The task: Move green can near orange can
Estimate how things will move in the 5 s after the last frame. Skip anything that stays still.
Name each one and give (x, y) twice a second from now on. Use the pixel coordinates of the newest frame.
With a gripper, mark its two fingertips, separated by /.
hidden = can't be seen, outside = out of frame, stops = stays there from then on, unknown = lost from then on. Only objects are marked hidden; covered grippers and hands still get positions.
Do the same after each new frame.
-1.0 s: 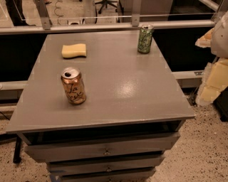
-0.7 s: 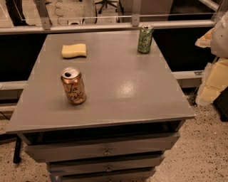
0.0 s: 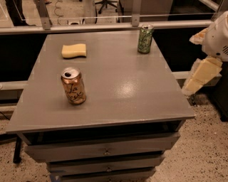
green soda can: (145, 39) (145, 39) (145, 39) (145, 39) (145, 39) (145, 39) (145, 39) (147, 37) (148, 35) (145, 33) (136, 32)
robot gripper with yellow fingers: (185, 92)/(190, 40) (168, 76)/(182, 34) (158, 68)/(177, 33) (151, 63)/(173, 33) (144, 58)/(169, 34) (138, 52)/(162, 32) (135, 45)/(159, 30) (138, 41)/(154, 30) (141, 37)/(149, 31) (139, 34)/(146, 29) (129, 32)/(137, 28)

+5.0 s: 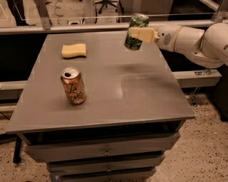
green soda can: (136, 32) (123, 33) (120, 38) (115, 47) (108, 63) (99, 80) (94, 86) (91, 87) (91, 84) stops
robot gripper with yellow fingers: (129, 32)/(137, 28) (116, 33)/(124, 29) (113, 39)/(121, 33) (108, 50)/(115, 41) (102, 68)/(109, 55) (94, 85)/(100, 71) (89, 92)/(94, 76) (86, 94)/(92, 77) (87, 93)/(93, 76) (97, 91)/(104, 59) (117, 80)/(123, 39)

